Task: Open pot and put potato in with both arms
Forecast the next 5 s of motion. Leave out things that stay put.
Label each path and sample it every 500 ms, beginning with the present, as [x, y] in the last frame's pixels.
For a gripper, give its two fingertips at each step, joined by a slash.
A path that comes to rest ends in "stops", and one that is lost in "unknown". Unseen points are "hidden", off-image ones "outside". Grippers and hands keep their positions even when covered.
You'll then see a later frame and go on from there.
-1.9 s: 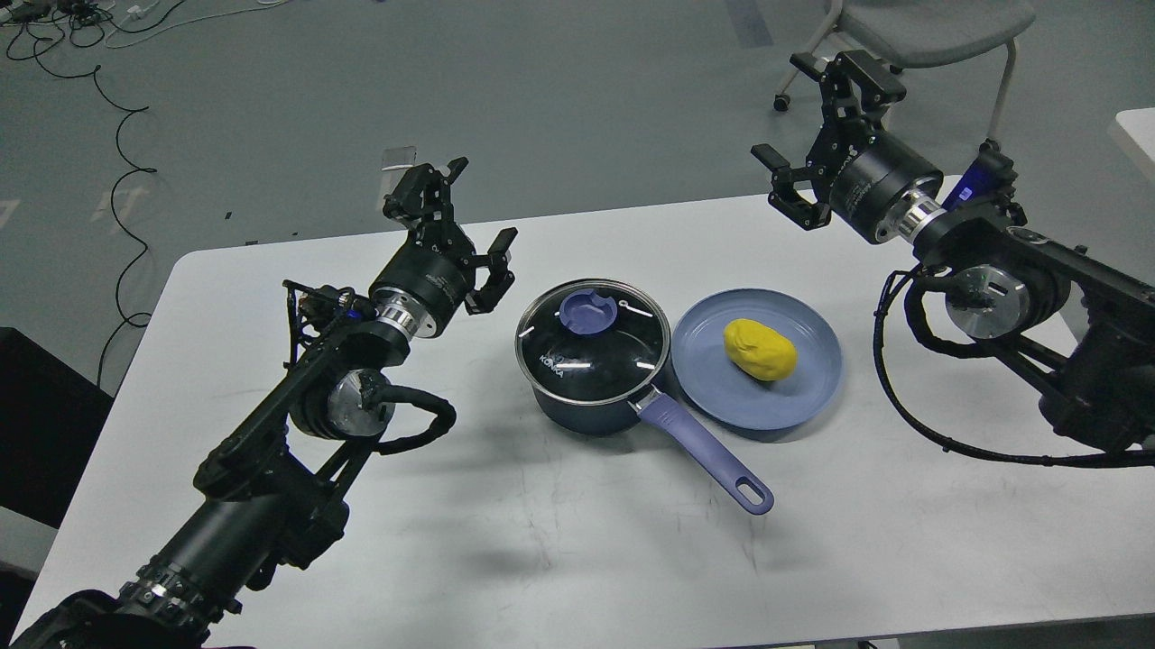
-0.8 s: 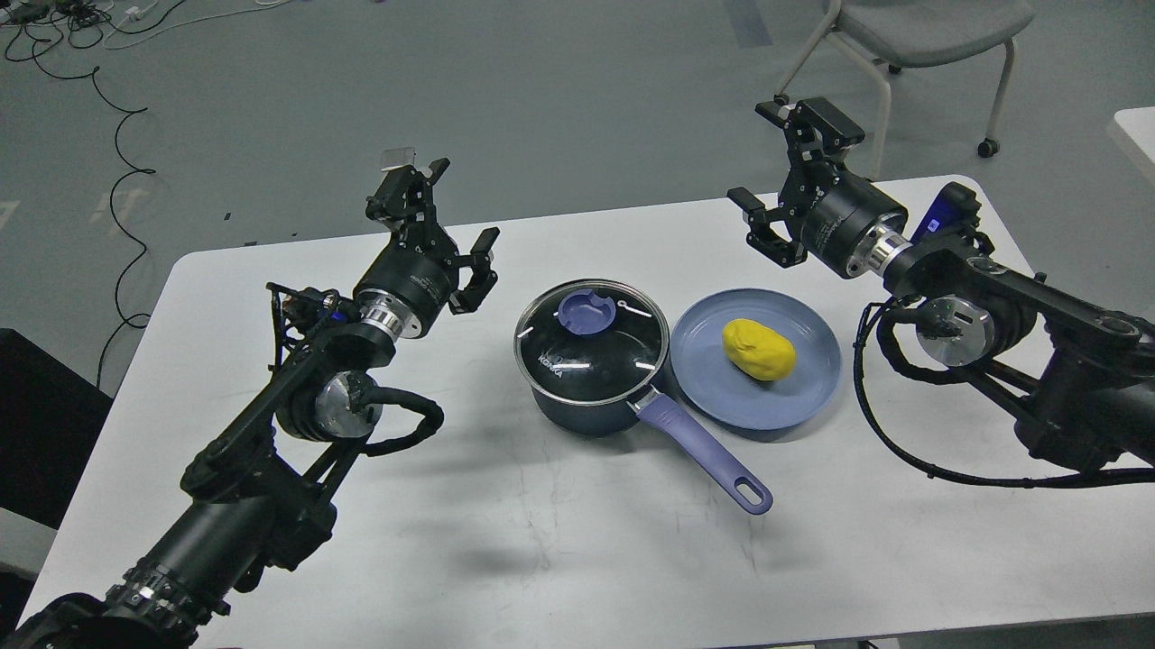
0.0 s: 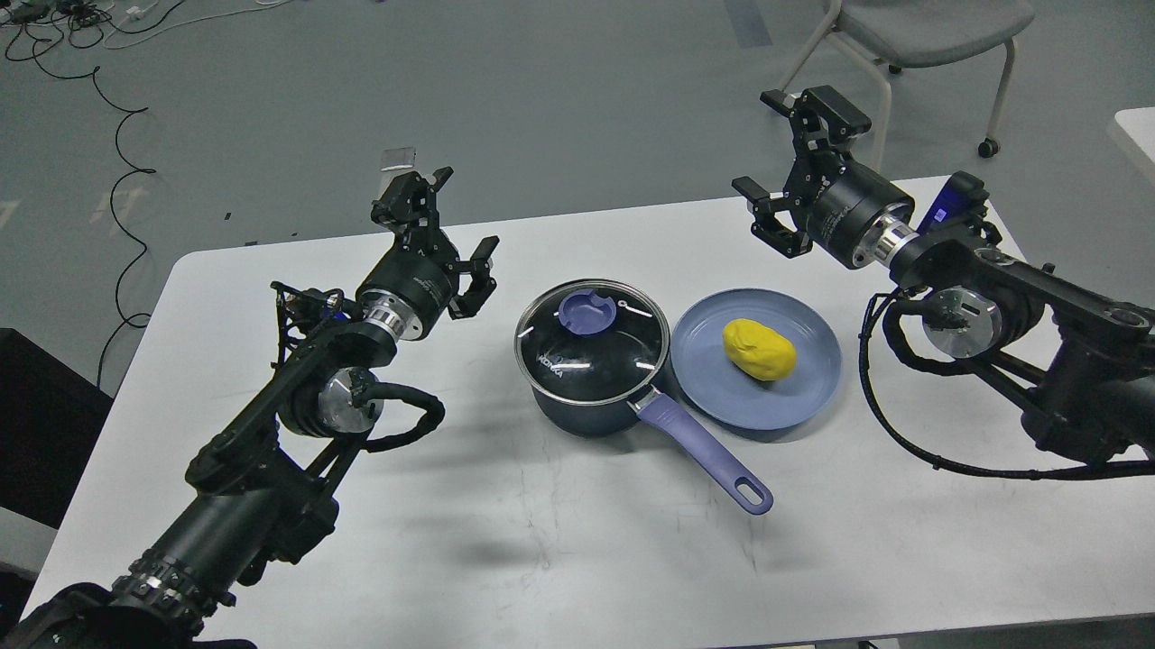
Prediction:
glass lid with blue knob: [592, 339] [592, 339] [592, 339] [592, 339] [592, 339] [592, 339] [592, 339] [592, 333] [593, 316] [564, 292] [491, 332]
robot's left gripper: [446, 167]/[491, 229] [447, 67]/[488, 137] [618, 140]/[559, 133] [665, 301]/[622, 233] [634, 327]/[594, 265] [631, 349]/[593, 287] [627, 335]/[589, 283] [625, 338]/[601, 303] [622, 337]/[602, 306] [588, 234]/[565, 204] [451, 295]/[426, 270]
robot's right gripper: [761, 96]/[732, 177] [781, 90]/[751, 171] [848, 81]/[810, 162] [884, 90]/[845, 169] [886, 99]/[848, 177] [888, 110]/[852, 187] [888, 131]/[856, 206] [894, 134]/[863, 208] [896, 135]/[865, 209] [896, 123]/[865, 199] [894, 115]/[862, 191]

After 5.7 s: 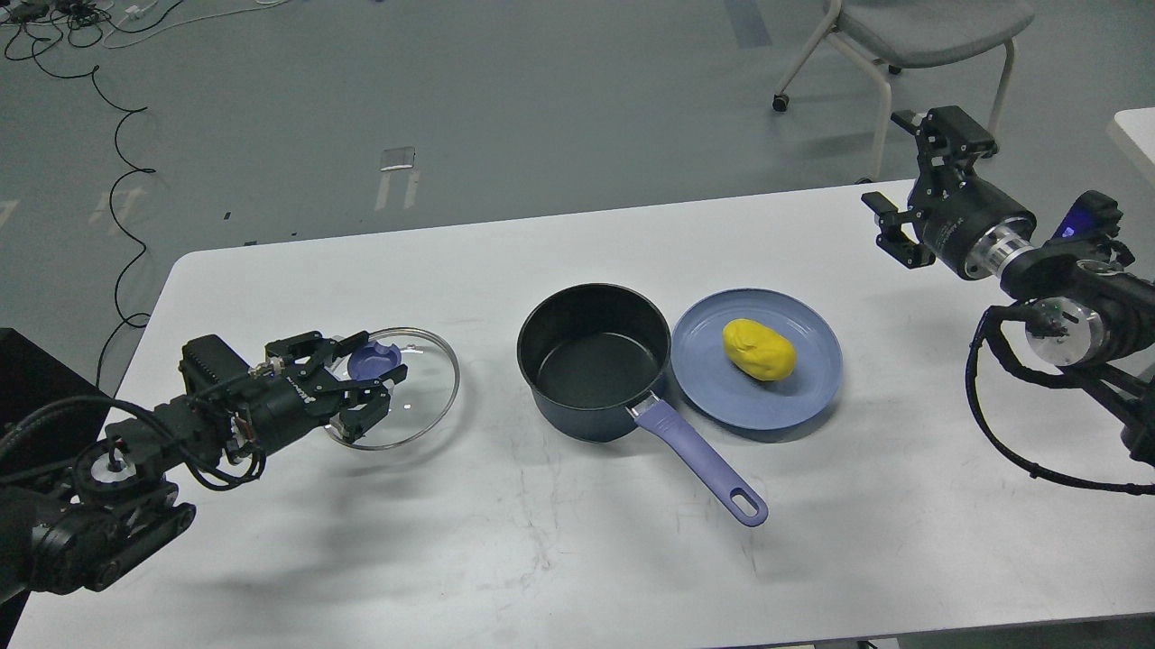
glass lid with blue knob: [390, 386] [390, 395] [387, 408] stops
yellow potato: [760, 350] [760, 350] [760, 350] [760, 350] [760, 350] [759, 350] [755, 355] [696, 302] [621, 259] [591, 329] [569, 369]
robot's left gripper: [412, 377]/[378, 347] [409, 397]/[373, 367] [414, 385]/[364, 347] [339, 23]/[310, 71] outside/[364, 75] [351, 13]/[366, 95] [331, 46]/[345, 123] [336, 58]/[347, 133] [327, 56]/[337, 132] [327, 58]/[337, 133] [346, 45]/[360, 122]
robot's right gripper: [894, 114]/[863, 190] [896, 113]/[865, 189] [894, 108]/[864, 185] [735, 204]/[776, 231] [763, 344]/[812, 321] [742, 356]/[783, 335] [736, 360]/[752, 351] [753, 308]/[759, 304] [594, 273]/[602, 268] [570, 332]/[619, 303] [579, 107]/[625, 138]

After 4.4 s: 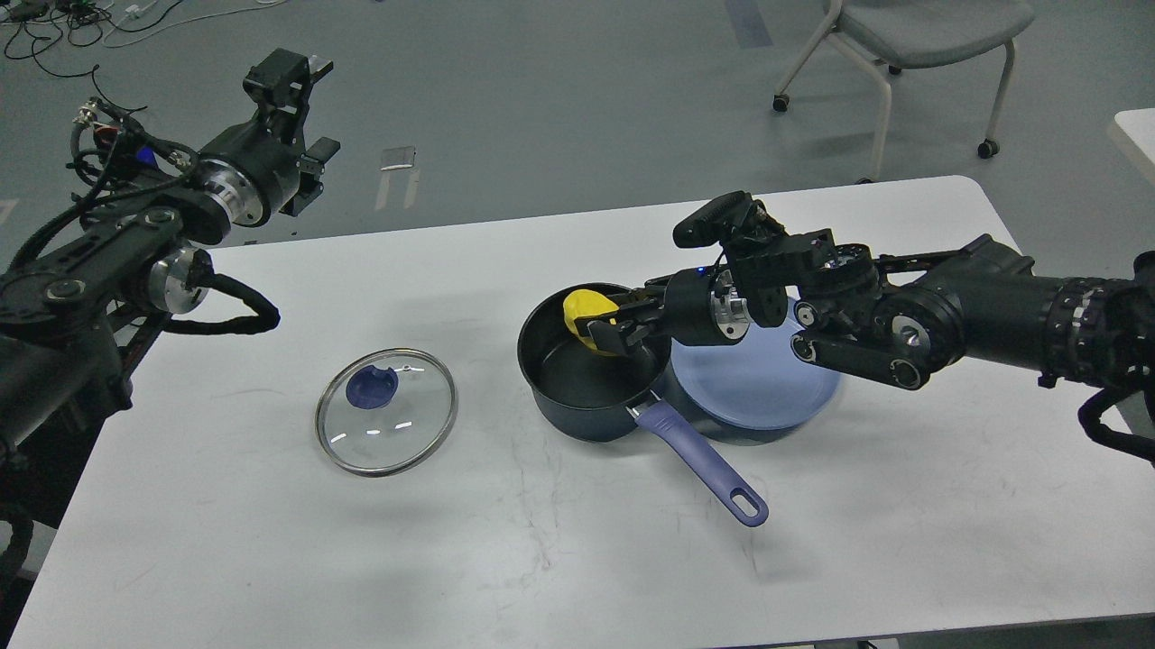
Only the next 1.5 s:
yellow potato: [596, 321] [570, 369] [563, 367] [559, 366]
robot's left gripper: [326, 58]/[336, 133] [339, 51]/[351, 127] [374, 81]/[403, 154] [377, 112]/[414, 183]
robot's right gripper: [575, 340]/[622, 307] [549, 158]/[600, 175] outside/[739, 83] [762, 58]/[729, 141]

